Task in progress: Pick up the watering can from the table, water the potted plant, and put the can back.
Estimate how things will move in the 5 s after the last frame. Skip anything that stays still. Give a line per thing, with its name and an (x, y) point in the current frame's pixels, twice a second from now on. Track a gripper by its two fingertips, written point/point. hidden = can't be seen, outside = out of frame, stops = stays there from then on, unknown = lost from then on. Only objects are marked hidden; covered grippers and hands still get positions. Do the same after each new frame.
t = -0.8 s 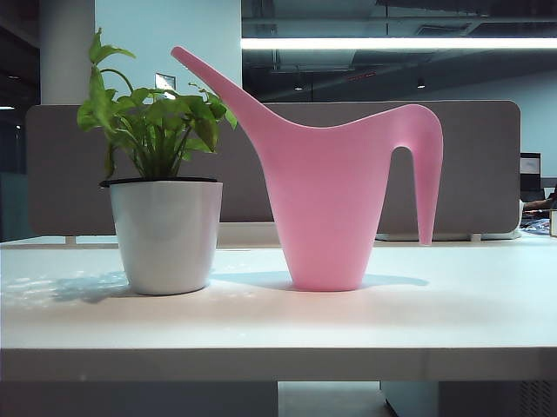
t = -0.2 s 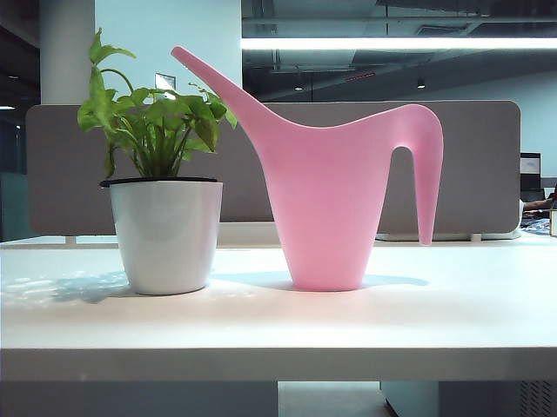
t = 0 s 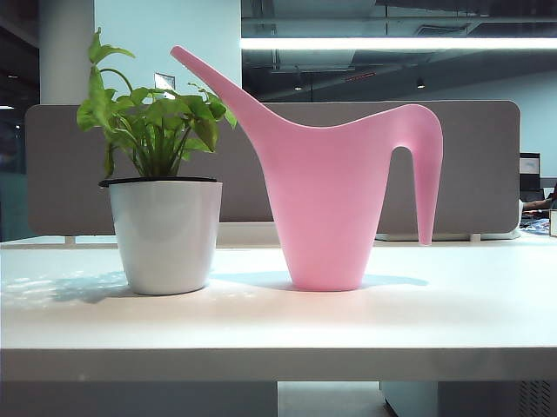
pink watering can: (324, 176) (324, 176) (324, 176) (324, 176) (320, 174) (323, 89) (344, 26) (366, 52) (368, 62) (353, 98) (334, 153)
robot's left gripper: (18, 159)/(18, 159) (70, 59)/(70, 59) stops
robot's right gripper: outside (522, 43)/(541, 45) (428, 138)/(469, 138) (403, 178)/(458, 177) (393, 157)/(427, 158) (394, 104)/(413, 101) outside outside outside outside (415, 105)/(435, 101)

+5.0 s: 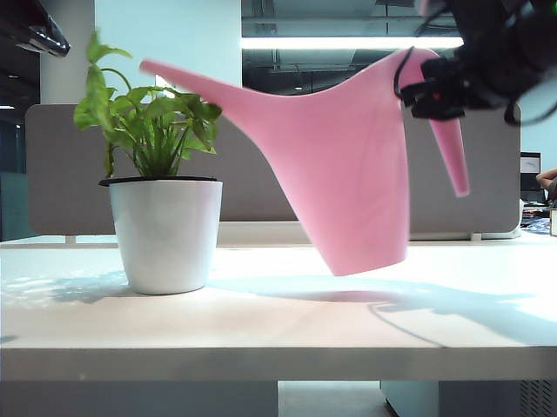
pink watering can: (334, 154) (320, 169) (315, 175) stops
robot's left gripper: (70, 55)/(70, 55) (70, 56)/(70, 56) (70, 56)/(70, 56) (68, 56)/(68, 56) outside outside outside outside outside outside outside
robot's right gripper: (415, 106)/(435, 101) (399, 156)/(419, 154) (376, 158)/(442, 152) (434, 141)/(503, 135) (500, 142)/(503, 142) (513, 247)/(516, 247) (528, 287)/(531, 287) (528, 258)/(532, 258) outside outside outside

